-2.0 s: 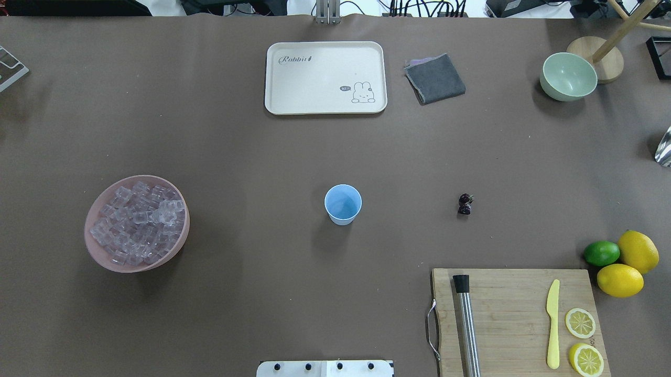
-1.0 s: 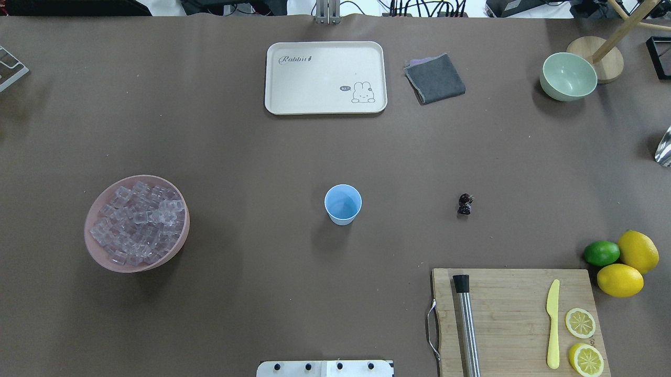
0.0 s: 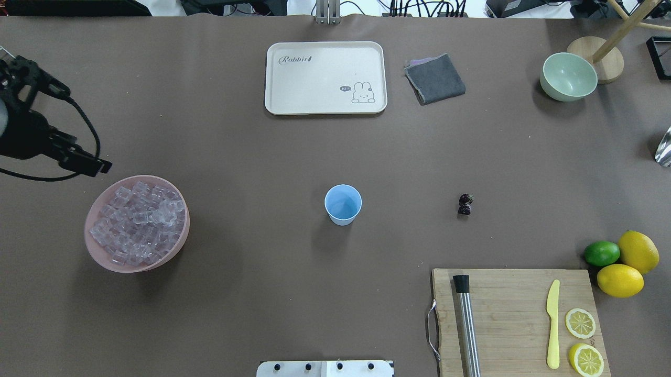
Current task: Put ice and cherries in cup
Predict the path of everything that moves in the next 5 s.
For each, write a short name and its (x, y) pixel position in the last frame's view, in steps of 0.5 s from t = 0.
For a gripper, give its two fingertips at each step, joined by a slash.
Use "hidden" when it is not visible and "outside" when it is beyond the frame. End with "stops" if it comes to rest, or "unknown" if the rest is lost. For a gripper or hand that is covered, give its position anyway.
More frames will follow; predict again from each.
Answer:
clear ice cube: (169, 210) (169, 210) (169, 210) (169, 210) (170, 210) (171, 210) (172, 208) (172, 205) (173, 201) (170, 192) (190, 179)
robot's left gripper: (73, 143)/(105, 167) (129, 170)/(155, 194) (146, 186)/(165, 205) (154, 194)/(173, 214) (163, 199)/(181, 219) (162, 199)/(180, 219) (160, 198)/(177, 217) (162, 199)/(176, 213) (166, 202)/(173, 209) (163, 195)/(170, 202) (167, 185)/(174, 192)

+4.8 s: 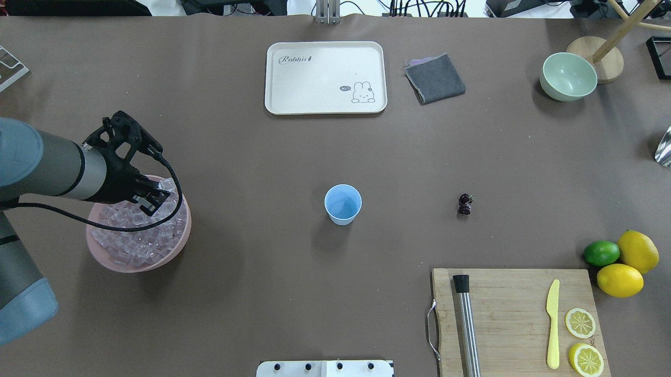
clear ice cube: (166, 185) (220, 170) (282, 182) (344, 197) (342, 207) stops
robot's left gripper: (159, 189)/(167, 196) (209, 174)/(217, 180) (295, 182)/(304, 187) (326, 202)/(336, 207) (323, 199)/(351, 212) (256, 175)/(292, 193) (168, 173)/(203, 189) (141, 180)/(172, 197) (151, 200)/(180, 217) (152, 206)/(179, 222) (155, 206)/(181, 223)

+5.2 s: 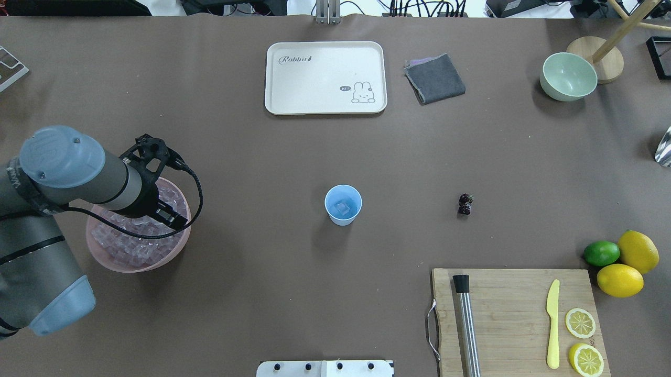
clear ice cube: (165, 220) (166, 223) (198, 211) (234, 198) (277, 188) (336, 192) (346, 196) (341, 203) stops
robot's left gripper: (156, 206)/(181, 223) (165, 210)/(176, 218) (166, 206)/(174, 211) (196, 187)/(204, 192) (275, 177)/(284, 180) (334, 184)/(343, 186) (340, 180)/(354, 183) (250, 158)/(291, 171) (161, 167)/(196, 190) (145, 178)/(175, 199) (145, 187)/(171, 206)

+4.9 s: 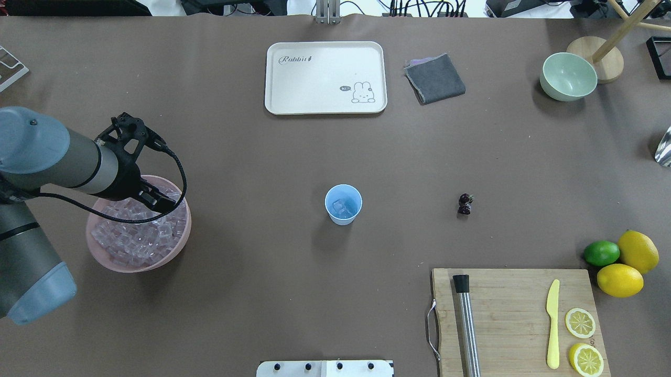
robot's left gripper: (145, 185)/(171, 205) (151, 194)/(175, 212) (158, 200)/(177, 215) (172, 208)/(173, 208) (172, 206)/(173, 208) (153, 196)/(178, 213) (155, 198)/(186, 220) (161, 201)/(186, 218) (162, 200)/(184, 216) (165, 197)/(184, 210) (172, 195)/(181, 201)

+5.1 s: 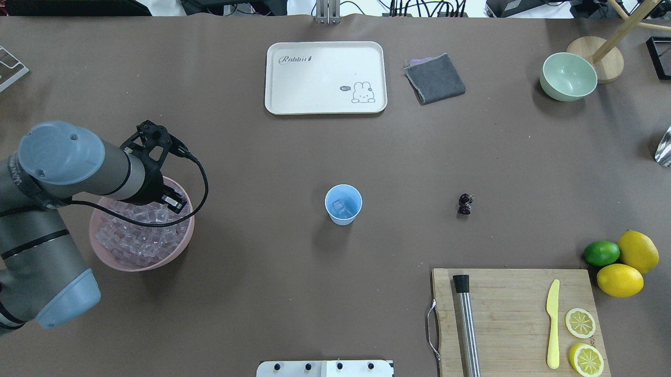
clear ice cube: (180, 199) (183, 178) (260, 167) (319, 182) (351, 194) (346, 204) stops
robot's left gripper: (173, 195)/(181, 200) (178, 179)/(186, 184) (254, 172)/(263, 175) (317, 186)/(326, 189) (332, 195)/(341, 198) (325, 183)/(352, 190) (250, 155)/(288, 168) (191, 151)/(229, 167) (151, 143)/(188, 162) (130, 141)/(167, 161) (127, 141)/(164, 160)
robot's right gripper: outside outside outside outside (625, 188)/(653, 174) (531, 190)/(562, 178) (470, 199)/(501, 189) (456, 209)/(483, 201) (460, 208)/(482, 203) (455, 203)/(476, 203) (458, 199)/(476, 201)

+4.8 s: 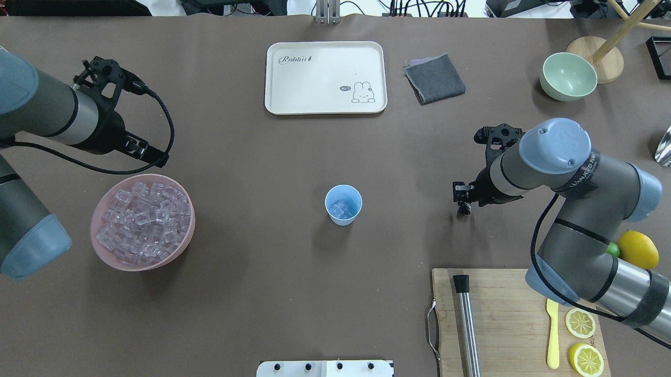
pair of dark cherries: (464, 204) (464, 204) (450, 200) (433, 195) (381, 198) (351, 208) stops
robot's left gripper: (127, 141)/(164, 160) (126, 141)/(163, 160) (126, 141)/(163, 160) (69, 137)/(105, 158) (19, 142)/(55, 164) (19, 144)/(55, 165) (17, 142)/(52, 164) (16, 143)/(52, 164) outside/(30, 165) outside outside
robot's right gripper: (457, 201)/(478, 202) (460, 197)/(475, 199) (466, 199)/(467, 199) (438, 191)/(439, 191) (378, 191)/(379, 191) (351, 204)/(352, 205) (346, 206)/(347, 206) (343, 195)/(347, 195) (362, 172)/(391, 173) (507, 132)/(547, 125) outside

